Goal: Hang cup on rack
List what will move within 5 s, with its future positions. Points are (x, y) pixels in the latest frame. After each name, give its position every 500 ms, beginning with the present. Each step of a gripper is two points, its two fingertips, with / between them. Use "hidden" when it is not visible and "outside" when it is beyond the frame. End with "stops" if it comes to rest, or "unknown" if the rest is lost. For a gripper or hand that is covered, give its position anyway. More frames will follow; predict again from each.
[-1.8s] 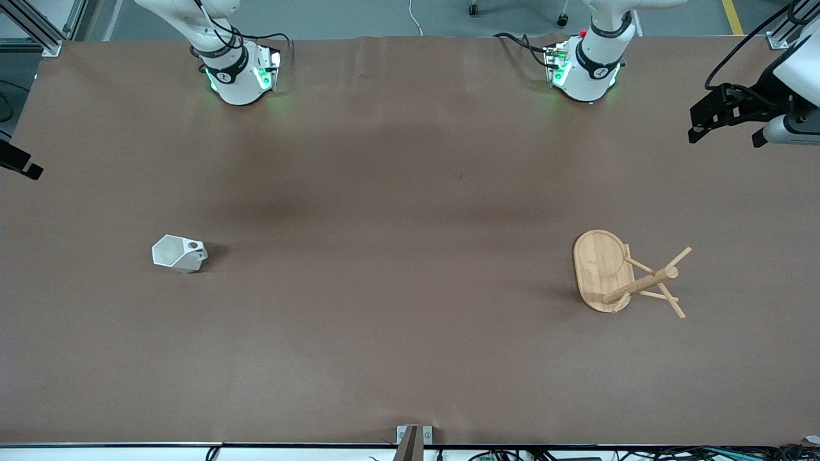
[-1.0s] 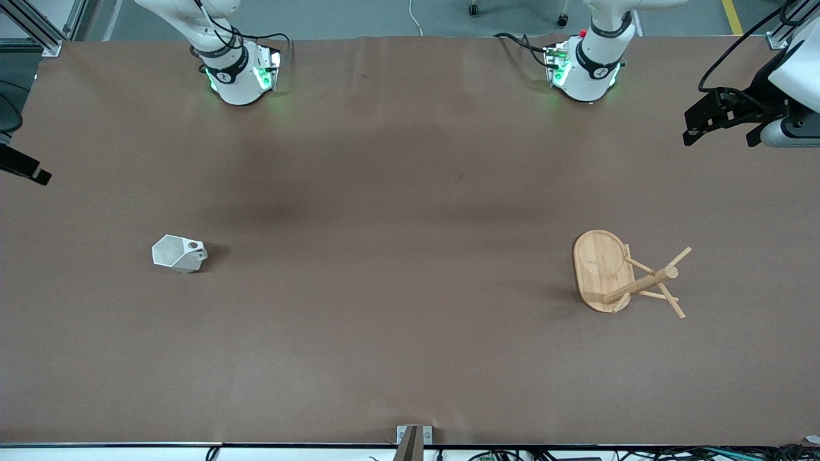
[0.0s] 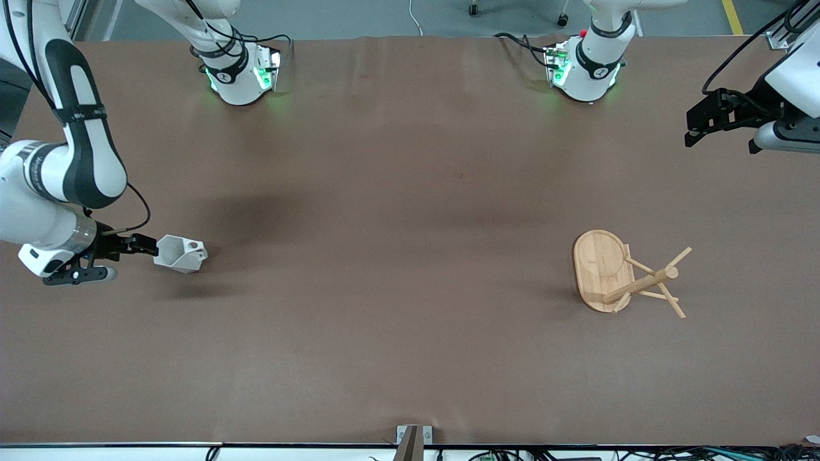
white faceted cup: (179, 254) (179, 254) (179, 254) (179, 254) (182, 253) (205, 253) (303, 244) (402, 218) (454, 191) (477, 176) (478, 174)
robot's left gripper: (689, 143)/(747, 148) (687, 136)/(746, 155) (683, 136)/(735, 167) (679, 135)/(718, 176) (663, 131)/(692, 177) (637, 138)/(655, 186) (618, 141)/(632, 189) (598, 138)/(612, 186) (559, 140)/(570, 188) (517, 167)/(520, 215) (504, 157)/(501, 205)
robot's right gripper: (117, 256)/(153, 252) (133, 259)/(166, 254) (150, 258)/(167, 254) (154, 260)/(166, 257) (161, 260)/(163, 259) (183, 256)/(184, 255) (300, 249)/(301, 249) (406, 218)/(407, 218) (449, 192)/(449, 192) (471, 177)/(472, 177) (472, 176)/(472, 176)

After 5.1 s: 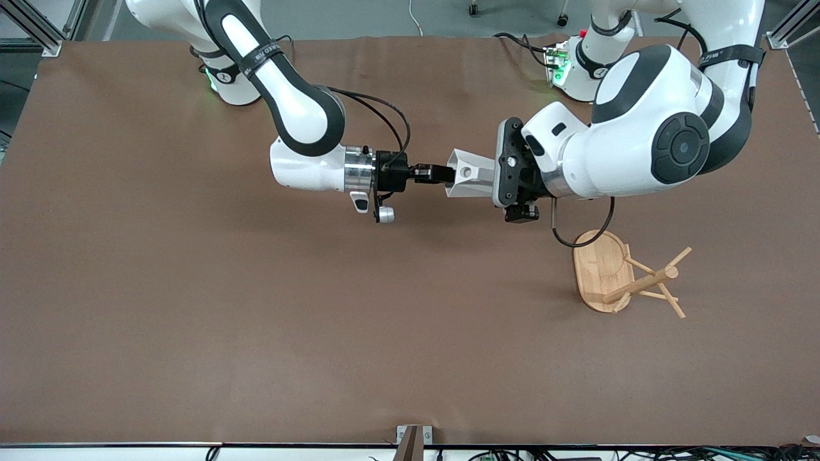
white faceted cup: (478, 174) (478, 174) (478, 174) (479, 173) (490, 181) (527, 205) (566, 234) (589, 244) (605, 249) (609, 252) (614, 259)
robot's left gripper: (504, 156)/(500, 203) (498, 152)/(492, 198) (498, 157)/(493, 196) (498, 161)/(494, 194) (502, 163)/(498, 195) (541, 182)/(548, 215) (575, 213)/(596, 238) (585, 214)/(608, 234) (600, 221)/(624, 238) (602, 224)/(624, 240) (601, 230)/(622, 244)
robot's right gripper: (472, 176)/(472, 176) (472, 176)/(472, 176) (472, 175)/(473, 175) (473, 175)/(473, 174) (463, 180)/(471, 179) (409, 221)/(422, 218) (306, 250)/(326, 248) (199, 268)/(232, 269) (86, 258)/(133, 262) (26, 194)/(74, 207) outside/(43, 190)

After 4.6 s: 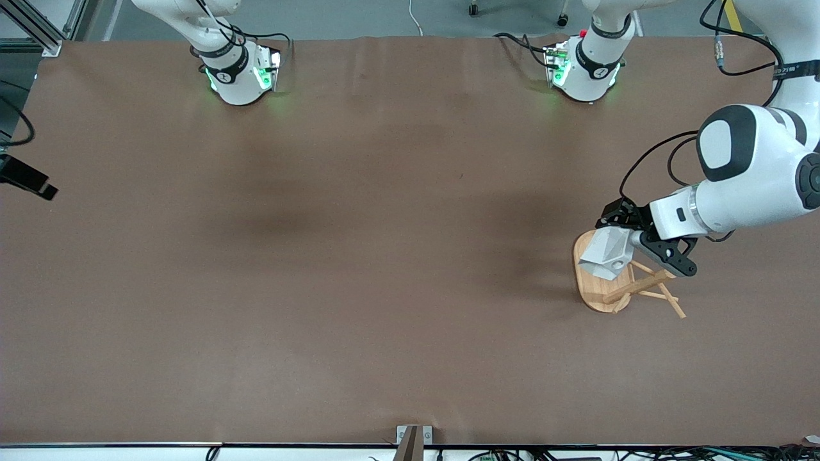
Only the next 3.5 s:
white faceted cup: (609, 252) (615, 261) (622, 269) (628, 278) stops
robot's left gripper: (600, 226)/(622, 241) (604, 231)/(625, 245) (610, 234)/(638, 247) (632, 217)/(667, 230) (643, 177)/(687, 188) (685, 152)/(738, 158) (696, 143)/(752, 145) (689, 141)/(746, 144)
robot's right gripper: (4, 180)/(54, 195) outside/(44, 191) outside/(42, 191) outside/(33, 190) outside/(18, 188) outside/(31, 190) outside/(51, 191) outside/(50, 190)

